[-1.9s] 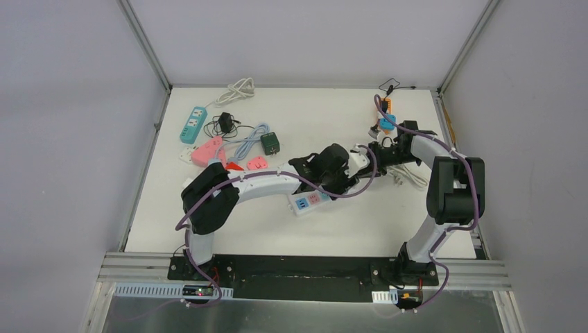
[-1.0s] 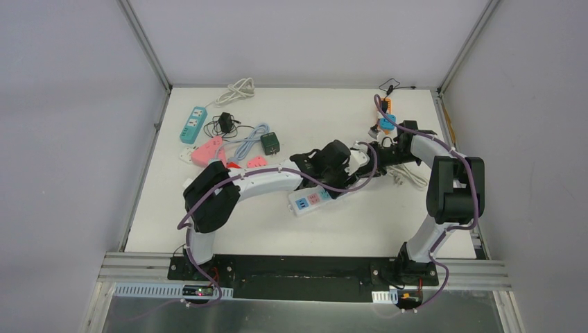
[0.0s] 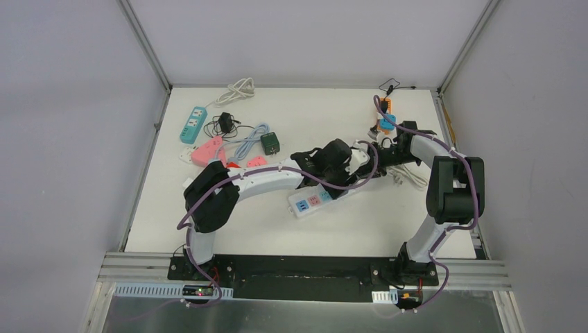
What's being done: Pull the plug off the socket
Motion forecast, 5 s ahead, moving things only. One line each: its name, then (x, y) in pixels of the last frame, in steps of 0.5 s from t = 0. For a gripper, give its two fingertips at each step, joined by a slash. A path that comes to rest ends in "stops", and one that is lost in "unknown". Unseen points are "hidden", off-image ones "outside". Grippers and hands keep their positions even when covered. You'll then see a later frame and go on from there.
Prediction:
dark blue cube adapter: hidden hidden (337, 176) (302, 170) (266, 162) (262, 155) (260, 148) stops
robot's left gripper: (336, 178)/(344, 191) (339, 174)/(347, 188) (333, 167)/(344, 179) (296, 172)/(309, 178) (260, 158)/(274, 159) (248, 152)/(262, 150) (241, 144)/(260, 144) (262, 132)/(279, 136) (288, 148)/(309, 163) (294, 155)/(313, 166) (295, 161)/(314, 170)
robot's right gripper: (353, 177)/(353, 177) (353, 177)/(353, 177) (353, 176)/(353, 176) (353, 169)/(353, 169) (354, 168)/(354, 168) (354, 168)/(354, 168) (354, 169)/(354, 169) (358, 167)/(358, 167) (364, 166)/(371, 162) (358, 170)/(373, 162) (353, 172)/(374, 164)

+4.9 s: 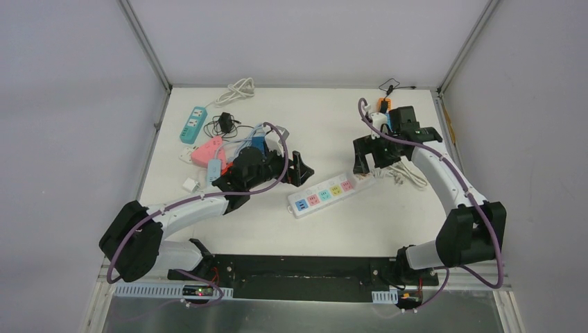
robot's left gripper: (296, 160)/(314, 169) (295, 163)/(314, 172) (296, 165)/(314, 174) (303, 175)/(320, 190) (317, 182)/(331, 202) (320, 182)/(331, 204) (322, 183)/(331, 201) (326, 185)/(331, 196) stops
robot's right gripper: (354, 171)/(375, 163) (349, 173)/(371, 165) (347, 180)/(366, 171) stops

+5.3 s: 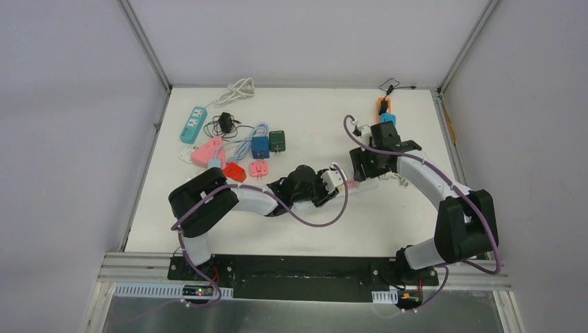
white cube adapter: (365, 178) (364, 178) (365, 178) (364, 177) (364, 177) hidden hidden hidden (343, 173) (339, 175) (332, 177)
robot's left gripper: (331, 187)/(334, 194) (331, 187)/(335, 193) (332, 188)/(336, 194) (332, 187)/(335, 194) (333, 188)/(336, 195) (334, 188)/(337, 195) (333, 187)/(337, 195) (324, 180)/(336, 200) (325, 168)/(338, 192) (327, 163)/(341, 185) (332, 168)/(339, 180)
robot's right gripper: (354, 178)/(368, 173) (354, 179)/(368, 173) (354, 180)/(368, 175) (353, 179)/(367, 172) (354, 179)/(368, 173) (345, 180)/(358, 173) (348, 175)/(361, 169) (351, 168)/(362, 166) (339, 170)/(345, 172) (335, 169)/(339, 173) (329, 173)/(333, 177)

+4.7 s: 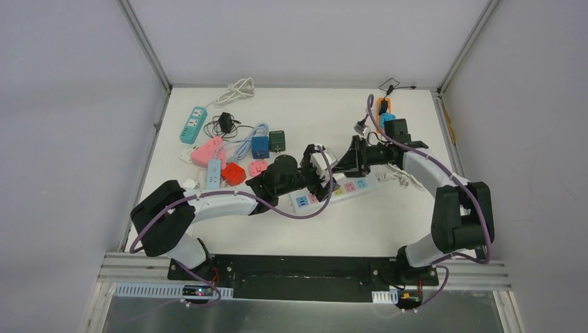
white cube adapter: (337, 176) (329, 178) (302, 179) (271, 186) (251, 195) stops
light blue plug: (388, 121) (388, 121) hidden (388, 121) hidden hidden (388, 121) (388, 121) (386, 120) (381, 128) (365, 163)
orange power strip: (384, 116) (384, 116) (384, 116) (384, 116) (384, 116) (384, 116) (384, 116) (384, 116) (381, 116) (376, 125) (362, 140)
black plug with thin cable: (384, 107) (384, 107) (384, 107) (384, 107) (384, 107) (384, 107) (384, 107) (384, 107) (382, 107) (377, 116) (361, 133)
coiled white power cord: (406, 174) (406, 174) (406, 174) (406, 174) (406, 174) (406, 174) (406, 174) (406, 174) (406, 174) (407, 179) (405, 189)
robot's left gripper: (328, 163)/(341, 184) (330, 168)/(338, 182) (314, 176)/(323, 187) (265, 182)/(279, 186) (247, 193)/(261, 195) (240, 193)/(261, 193) (254, 180)/(278, 181) (270, 170)/(293, 170) (276, 167)/(299, 167) (288, 165)/(309, 167) (311, 149)/(330, 159)
robot's right gripper: (332, 171)/(336, 175) (328, 172)/(333, 178) (328, 173)/(334, 181) (337, 160)/(347, 164) (352, 144)/(368, 144) (364, 130)/(383, 131) (384, 108)/(403, 116) (381, 116)/(393, 127) (385, 117)/(388, 120) (383, 122)/(385, 123) (363, 159)/(365, 158)

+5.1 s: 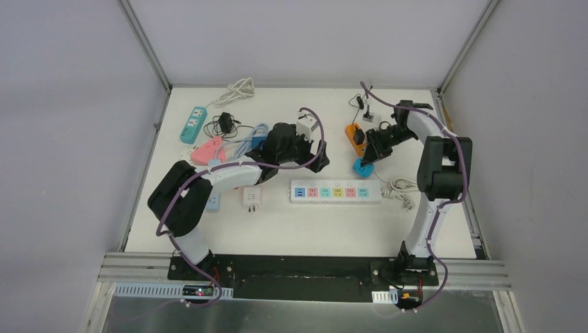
light blue plug: (363, 168) (341, 172) (329, 171) (319, 169) (311, 168) stops
orange power strip: (359, 142) (361, 143) (360, 143) (359, 143) (360, 143) (366, 143) (376, 141) stops
black plug with thin cable: (358, 136) hidden hidden hidden (356, 138) (360, 139) (373, 135) stops
robot's left gripper: (313, 148)/(331, 160) (303, 153)/(321, 167) (284, 160)/(304, 171) (285, 164)/(305, 172) (290, 166)/(310, 171) (291, 166)/(311, 170) (292, 165)/(312, 170) (295, 164)/(314, 169) (300, 163)/(318, 164) (305, 162)/(323, 159) (306, 162)/(323, 159)
robot's right gripper: (363, 164)/(364, 164) (342, 169)/(345, 167) (346, 135)/(357, 130) (356, 130)/(367, 125) (347, 139)/(357, 134) (352, 139)/(362, 135) (372, 131)/(384, 128) (373, 128)/(386, 126) (369, 128)/(376, 126) (369, 129)/(382, 125) (372, 132)/(379, 130)

